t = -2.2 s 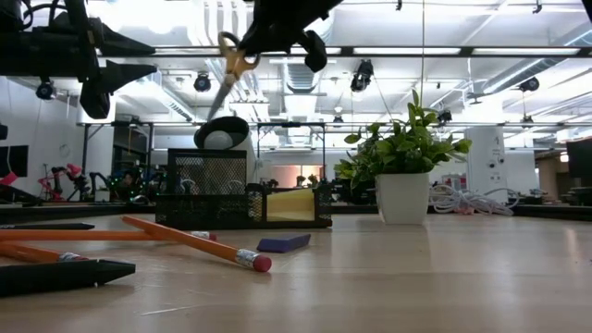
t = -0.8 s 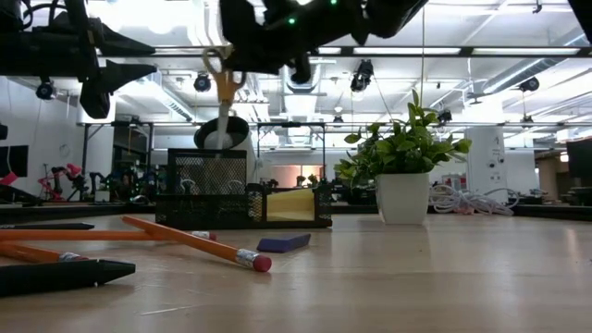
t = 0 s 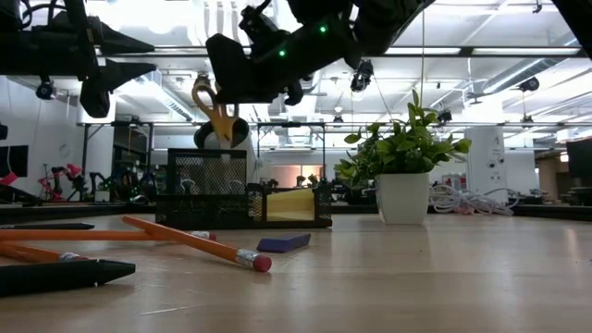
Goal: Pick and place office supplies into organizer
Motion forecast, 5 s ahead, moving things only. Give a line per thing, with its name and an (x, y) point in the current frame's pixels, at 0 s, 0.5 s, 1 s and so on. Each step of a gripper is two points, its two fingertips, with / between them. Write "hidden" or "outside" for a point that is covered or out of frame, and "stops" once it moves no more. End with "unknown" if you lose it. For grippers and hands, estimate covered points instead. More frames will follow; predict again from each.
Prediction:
yellow-handled scissors: (220, 119) (223, 130) (226, 139) (208, 144) (172, 144) stops
robot's left gripper: (154, 68)/(154, 53) (154, 68)/(154, 53) (154, 68)/(154, 53) (154, 68)/(154, 53) (154, 68)/(154, 53) (154, 67)/(153, 53) (154, 65)/(153, 50) (153, 64)/(152, 49) (155, 31)/(152, 14) outside outside
robot's right gripper: (219, 98)/(219, 99) (221, 104)/(221, 104) (221, 111)/(227, 112) (218, 104)/(226, 106) (215, 70)/(223, 74) outside outside outside (417, 46)/(419, 53) (441, 37)/(441, 41) (450, 56)/(450, 57)

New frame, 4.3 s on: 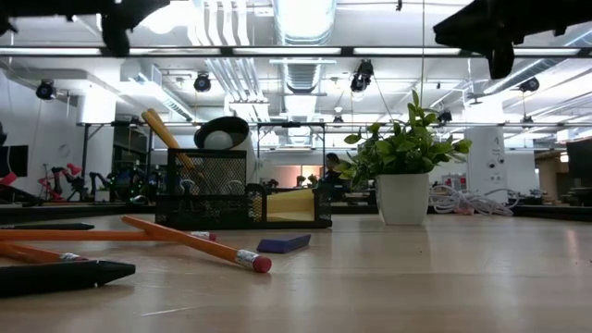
orange pencil: (199, 243) (199, 243) (199, 243) (199, 243) (199, 243) (199, 243) (199, 243) (199, 243) (199, 243) (203, 241) (207, 233)
robot's left gripper: (176, 5)/outside outside outside outside (262, 55)/(252, 30) (210, 133)/(184, 113) (203, 198)/(176, 190) (202, 227)/(174, 225) (196, 244)/(166, 245) (195, 247)/(167, 249) (182, 248)/(179, 248)
robot's right gripper: (430, 33)/(431, 39) (450, 47)/(449, 49) (449, 55)/(449, 56) (450, 42)/(450, 43) (449, 51)/(449, 51) (449, 59)/(449, 59) (449, 63)/(449, 63) stops

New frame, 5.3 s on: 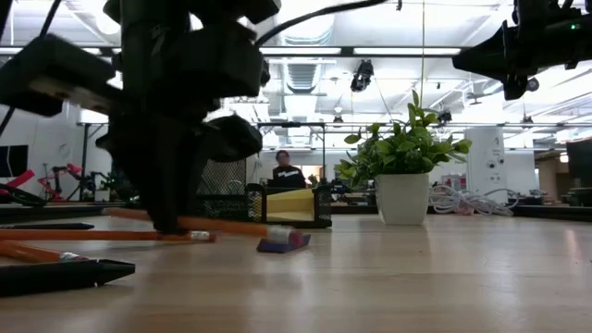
orange pencil: (205, 225) (248, 148) (283, 81) (250, 81) (236, 92) (232, 108) (232, 128) (233, 150) (233, 160) stops
robot's left gripper: (185, 231)/(183, 231) (245, 143)/(244, 143) (294, 81)/(294, 81) (257, 72)/(258, 72) (242, 88)/(242, 88) (236, 105)/(237, 104) (241, 124)/(241, 124) (244, 127)/(245, 126) (242, 126)/(247, 123) (258, 60)/(260, 51) outside

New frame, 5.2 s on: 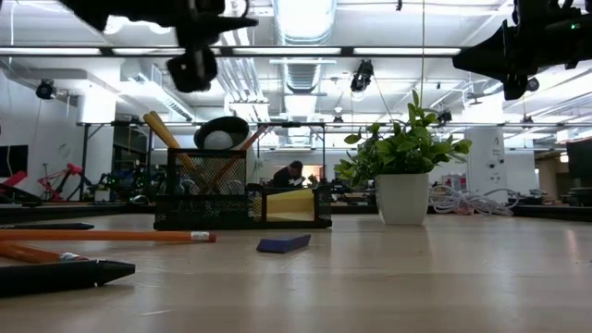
orange pencil: (104, 236) (104, 236) (104, 236) (104, 236) (104, 236) (104, 236) (104, 236) (103, 235) (102, 235) (114, 221) (178, 155)
robot's left gripper: (256, 12)/outside (202, 49)/(204, 29) (101, 160)/(107, 144) (39, 186)/(47, 179) (98, 191)/(103, 185) (102, 195)/(115, 180) (84, 225)/(86, 216) (74, 252)/(69, 250) (70, 253)/(70, 253) (59, 239)/(59, 239) (162, 159)/(162, 159)

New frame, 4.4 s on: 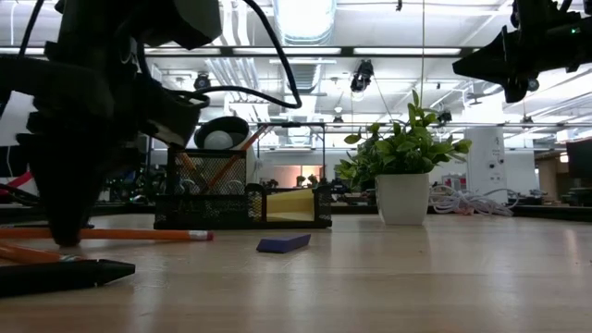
orange pencil: (101, 234) (165, 169) (230, 103) (263, 71) (248, 110) (237, 138) (234, 154) (232, 161) stops
robot's left gripper: (63, 248)/(63, 248) (125, 176)/(125, 175) (271, 95)/(271, 95) (268, 64)/(268, 64) (258, 104)/(258, 104) (243, 137)/(243, 137) (238, 142)/(240, 142) (248, 130)/(250, 129) (264, 61)/(266, 55) (298, 3)/outside (298, 26)/outside

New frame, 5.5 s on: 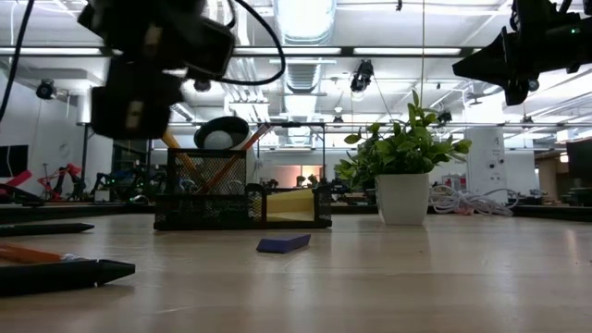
orange pencil: (33, 256) (33, 256) (33, 256) (33, 256) (33, 256) (33, 256) (37, 255) (44, 253) (43, 244) (92, 173) (191, 99)
robot's left gripper: (190, 87)/(204, 42) (48, 116)/(19, 84) (31, 169)/outside (40, 179)/outside (35, 236)/outside (47, 256)/outside (41, 263)/outside (10, 267)/(6, 268) (14, 250)/(8, 250) (106, 169)/(103, 169) (222, 88)/(221, 87)

